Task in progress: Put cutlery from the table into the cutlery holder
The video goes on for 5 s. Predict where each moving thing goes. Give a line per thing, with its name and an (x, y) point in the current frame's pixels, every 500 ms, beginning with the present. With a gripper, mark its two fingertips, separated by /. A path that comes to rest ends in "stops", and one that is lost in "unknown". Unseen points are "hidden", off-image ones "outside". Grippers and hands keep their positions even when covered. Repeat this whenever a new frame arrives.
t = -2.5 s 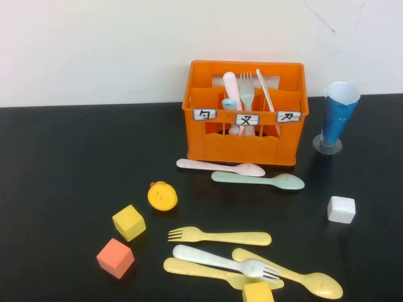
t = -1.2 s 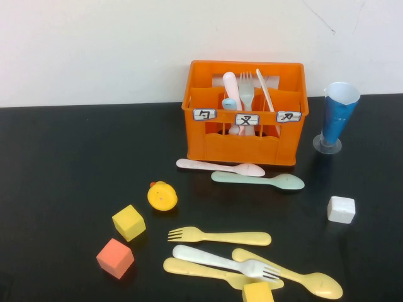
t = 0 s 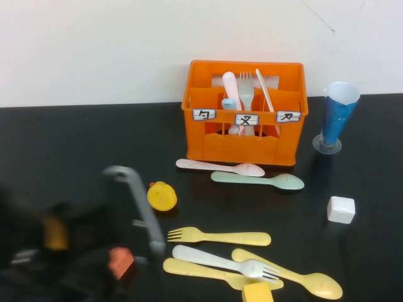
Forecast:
yellow plastic knife: (224, 275) (224, 275) (224, 275) (224, 276) (222, 282) (222, 281) (222, 281) (221, 280) (225, 248) (240, 173) (257, 132)
white plastic fork: (227, 263) (227, 263) (227, 263) (229, 256) (229, 256) (229, 256) (229, 256) (228, 256) (228, 251) (229, 243) (230, 240)
robot's left gripper: (122, 297)/(123, 301) (221, 287)/outside (227, 278)/(227, 299) (231, 273)/(231, 293) (233, 292)/(233, 298) (234, 279)/(234, 280) (229, 269)/(231, 279) (222, 281)/outside (216, 271)/(217, 277) (235, 188)/(239, 194) (255, 89)/(261, 91)

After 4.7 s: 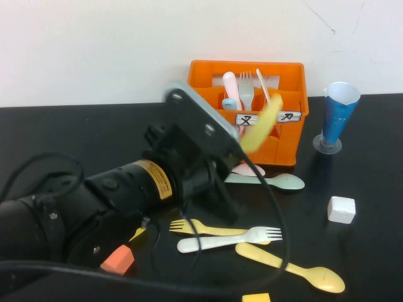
yellow plastic knife: (246, 142) (265, 126) (283, 109) (291, 103) stops
yellow plastic spoon: (294, 269) (294, 269) (294, 269) (294, 269) (294, 269) (294, 269) (294, 269) (292, 273) (290, 278) (290, 276) (291, 272)
white plastic fork: (230, 240) (230, 240) (230, 240) (230, 240) (230, 240) (230, 240) (230, 240) (230, 244) (231, 249) stops
robot's left gripper: (237, 154)/(243, 158) (270, 70)/(277, 71) (296, 61)/(308, 63) (292, 88)/(305, 95) (239, 236)/(241, 241) (289, 294)/outside (299, 279)/outside (302, 285)/outside (302, 299)/outside (308, 271)/(308, 272) (270, 265)/(273, 286)

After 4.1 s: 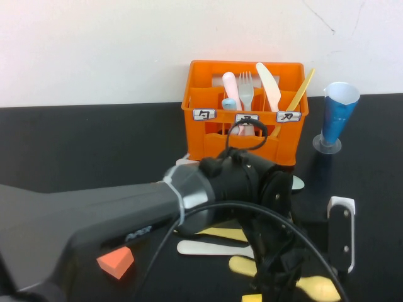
yellow plastic spoon: (289, 279) (290, 275) (291, 272) (293, 265) (302, 249) (289, 212) (193, 89) (176, 43) (205, 52) (216, 99) (216, 99)
robot's left gripper: (303, 290)/(303, 295) (301, 274)/(301, 278) (270, 267)/(273, 289) (270, 275)/(273, 296) (278, 275)/(279, 287) (287, 232)/(290, 246) (185, 92)/(197, 96) (193, 66)/(203, 65) (210, 78)/(219, 79) (207, 70)/(224, 72) (169, 127)/(172, 129)

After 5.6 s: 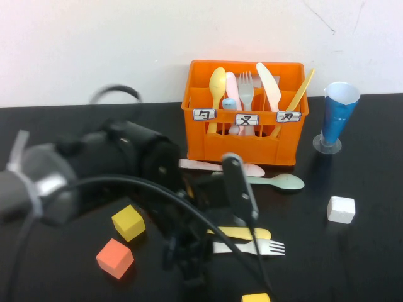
white plastic fork: (232, 247) (232, 249) (232, 250) (230, 257) (230, 257) (236, 256) (236, 254) (236, 252) (237, 245) (238, 237) (240, 212)
robot's left gripper: (210, 243)/(214, 263) (232, 247)/(237, 272) (236, 257)/(236, 260) (233, 226)/(233, 227) (255, 257)/(261, 276) (250, 273)/(250, 292) (220, 276)/(220, 287) (229, 246)/(229, 266) (225, 249)/(227, 275) (226, 259)/(227, 269) (229, 221)/(230, 233)

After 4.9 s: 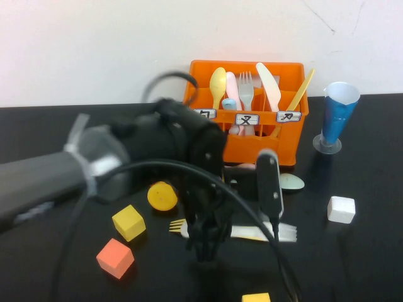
white plastic fork: (239, 231) (242, 134) (224, 48) (246, 57) (255, 99) (259, 116) stops
robot's left gripper: (228, 232)/(228, 243) (242, 146)/(250, 155) (228, 65)/(238, 65) (248, 73)/(265, 75) (257, 44)/(260, 45) (148, 64)/(148, 64) (69, 151)/(69, 151) (5, 219)/(5, 219) outside outside outside

